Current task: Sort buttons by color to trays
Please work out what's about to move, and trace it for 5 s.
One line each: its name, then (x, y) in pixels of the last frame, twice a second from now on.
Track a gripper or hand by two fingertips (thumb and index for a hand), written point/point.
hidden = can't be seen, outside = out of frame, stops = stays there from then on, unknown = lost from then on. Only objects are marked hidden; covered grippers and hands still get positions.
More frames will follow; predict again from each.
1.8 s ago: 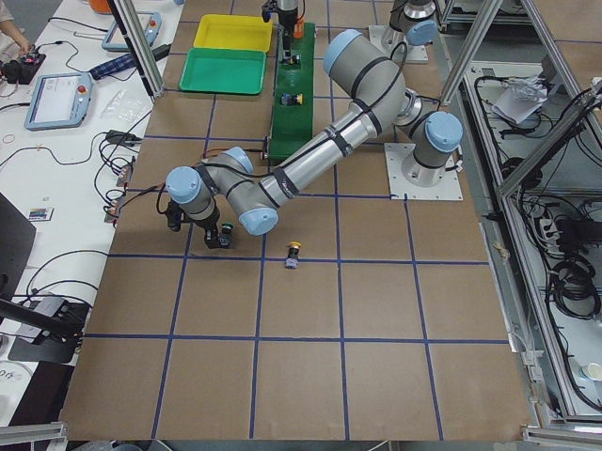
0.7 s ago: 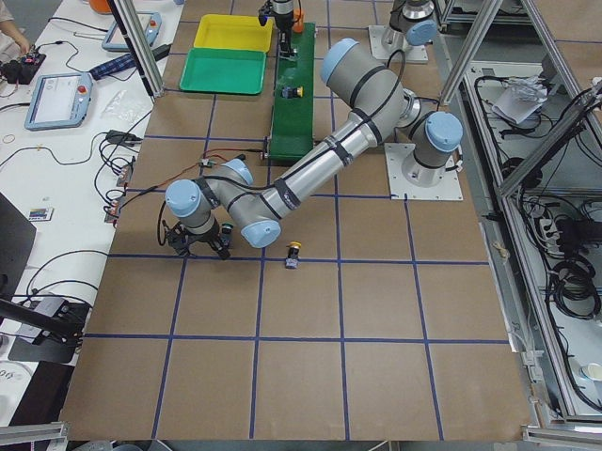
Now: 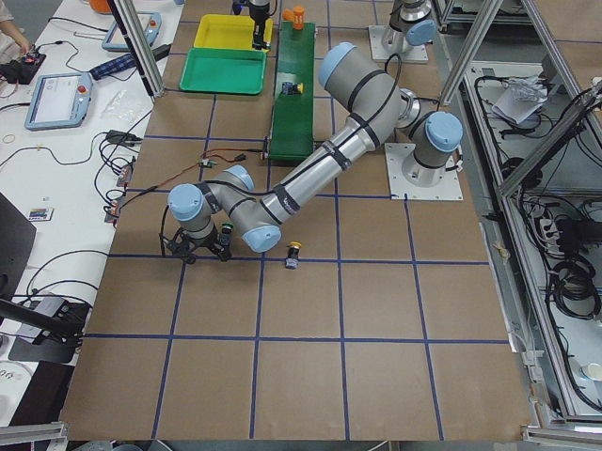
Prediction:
green push button: (262, 46) (248, 54) (246, 59) (245, 64) (245, 64) (245, 64) (245, 64) (245, 64) (245, 64) hidden hidden
yellow push button: (293, 88) (293, 85) (293, 82) (293, 79) (293, 76) (293, 73) (293, 70) (293, 67) (293, 65) hidden hidden
green push button: (226, 235) (226, 235) (226, 235) (226, 235) (226, 235) (226, 235) (229, 226) (240, 198) (250, 171) (262, 153) (274, 135)
orange cylinder: (298, 18) (298, 15) (306, 18) (314, 21) stops
robot's left gripper: (224, 258)/(203, 243) (226, 258)/(203, 246) (227, 260)/(204, 248) (227, 260)/(204, 248) (236, 251)/(212, 243) (241, 247)/(217, 239) (236, 245)/(223, 241) (239, 222)/(230, 215) (249, 176)/(244, 168) (266, 155)/(264, 146) (269, 141)/(267, 133)
robot's right gripper: (258, 51)/(259, 45) (246, 59)/(248, 53) (242, 63)/(246, 52) (246, 50)/(251, 37) (260, 39)/(265, 26) (277, 27)/(282, 14) (283, 31)/(288, 18) (288, 50)/(291, 37) (289, 60)/(292, 48) (289, 68)/(293, 56) (292, 66)/(293, 62)

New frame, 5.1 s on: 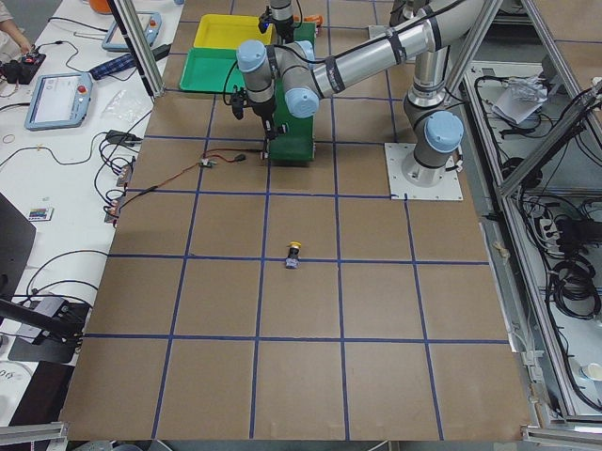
green push button: (277, 131) (282, 128) (284, 129) (286, 130) (286, 126) (286, 123) (286, 118) (287, 114) (287, 110) (288, 106) (288, 103)
robot's left gripper: (271, 140)/(270, 131) (278, 136)/(278, 128) (283, 133)/(283, 124) (281, 134)/(282, 125) (280, 134)/(281, 115) (275, 161)/(273, 139) (281, 222)/(267, 200) (287, 243)/(264, 228) (287, 258)/(260, 247) (297, 262)/(269, 256) (302, 260)/(274, 255)
robot's right gripper: (291, 64)/(292, 60) (271, 41)/(273, 36) (258, 20)/(259, 15) (251, 21)/(252, 16) (246, 25)/(249, 17) (258, 8)/outside outside outside outside stops

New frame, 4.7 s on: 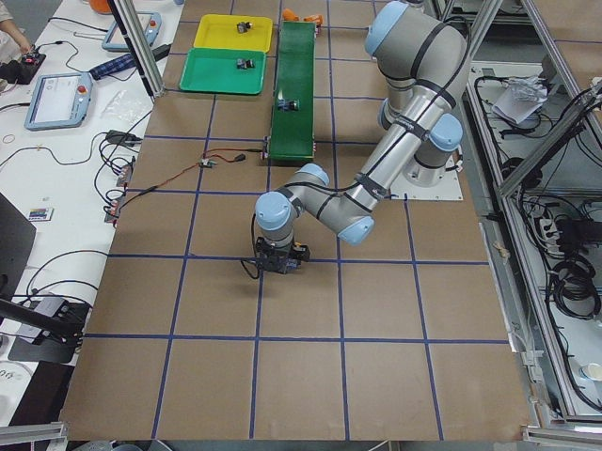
green push button: (288, 104) (288, 101) (288, 98) (288, 95) (289, 92) (289, 89) (289, 86) (289, 83) hidden hidden hidden
yellow push button: (293, 256) hidden hidden hidden hidden hidden hidden (269, 129) (274, 128) (281, 127) (289, 125)
robot's left gripper: (298, 262)/(271, 256) (306, 257)/(278, 254) (313, 260)/(286, 257) (305, 263)/(287, 261) (294, 259)/(282, 257) (277, 228)/(267, 222) (263, 181)/(258, 173) (260, 147)/(258, 138) (267, 132)/(267, 123) (279, 130)/(279, 122) (283, 132)/(283, 119)
robot's right gripper: outside outside outside outside (302, 7)/outside (302, 9)/outside (298, 15)/(300, 4) (294, 29)/(297, 17) (294, 33)/(297, 21) (292, 35)/(295, 22) (290, 45)/(293, 32)

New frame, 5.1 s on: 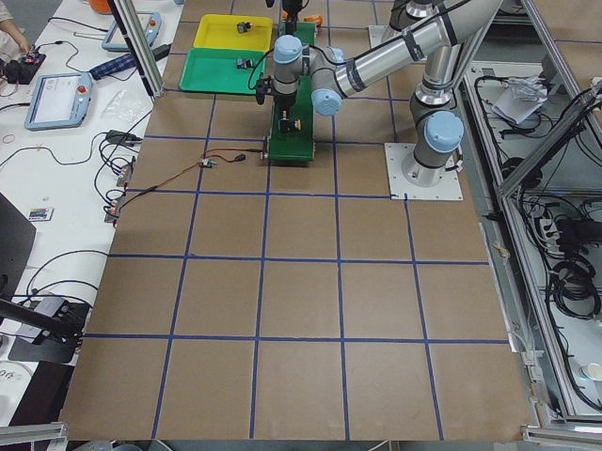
green push button: hidden (291, 71) (291, 69) (289, 64) (282, 56) (271, 54) (254, 62) (236, 70) (230, 72) stops
yellow push button: (291, 125) (291, 121) (291, 118) (291, 115) (291, 111) (291, 108) (291, 104) (292, 101) (292, 98) (292, 95) (292, 92)
human hand: (23, 51)/(28, 53) (23, 51)/(28, 53) (23, 51)/(28, 53) (23, 51)/(28, 53) (23, 51)/(28, 53) (23, 51)/(28, 53) (23, 51)/(28, 53) (23, 51)/(28, 53) (17, 53)/(22, 55) (9, 57)/(13, 59) (9, 57)/(14, 59)
robot's left gripper: (281, 131)/(281, 114) (276, 97)/(276, 77) (278, 71)/(278, 52) (273, 70)/(273, 50) (264, 70)/(265, 52) (264, 72)/(265, 54) (264, 73)/(264, 54) (263, 72)/(263, 53) (269, 67)/(269, 48) (272, 68)/(271, 49) (277, 67)/(276, 49)
robot's right gripper: (289, 49)/(293, 36) (289, 60)/(293, 48) (290, 70)/(294, 57) (290, 69)/(292, 59) (288, 64)/(289, 58) (269, 47)/(271, 41) (236, 49)/(238, 43) (229, 59)/(231, 53) (230, 54)/(234, 41) (237, 39)/(242, 26) (250, 35)/(255, 21)

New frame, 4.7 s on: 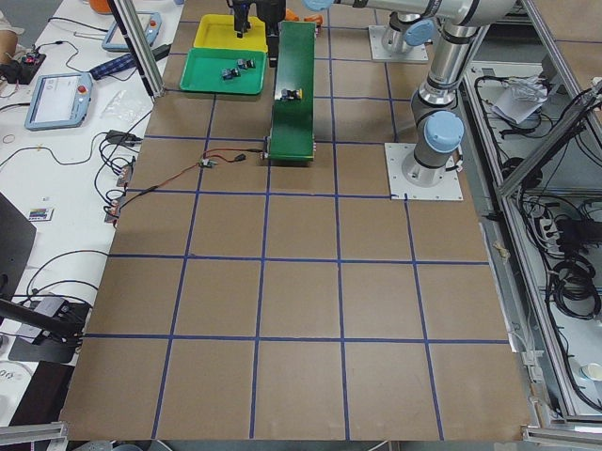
yellow push button: (292, 94) (292, 91) (292, 88) (292, 84) (292, 81) (293, 78) (293, 75) (293, 72) (293, 70) hidden hidden
human hand: (5, 59)/(9, 61) (12, 55)/(18, 57) (20, 51)/(26, 53) stops
robot's left gripper: (274, 68)/(272, 49) (280, 68)/(278, 50) (286, 75)/(284, 57) (282, 75)/(280, 57) stops
robot's right gripper: (243, 38)/(248, 24) (255, 33)/(260, 19) (265, 26)/(271, 12) (267, 34)/(273, 20) (269, 50)/(276, 36) (273, 62)/(280, 49) (283, 73)/(289, 59) (290, 80)/(296, 65) (291, 78)/(295, 69) (279, 61)/(282, 54) (262, 29)/(264, 24)

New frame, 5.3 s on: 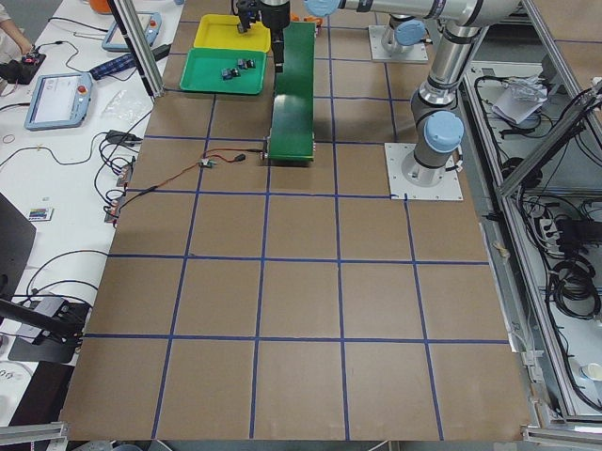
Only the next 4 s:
human hand: (23, 51)/(28, 53) (23, 51)/(28, 53) (23, 51)/(28, 53) (24, 49)/(30, 51) (30, 45)/(35, 47) (35, 41)/(41, 42) (34, 42)/(39, 44) (32, 45)/(37, 46) (29, 47)/(34, 49)
robot's right gripper: (254, 24)/(256, 18) (246, 29)/(248, 23) (244, 30)/(246, 24) (249, 22)/(254, 8) outside outside outside stops

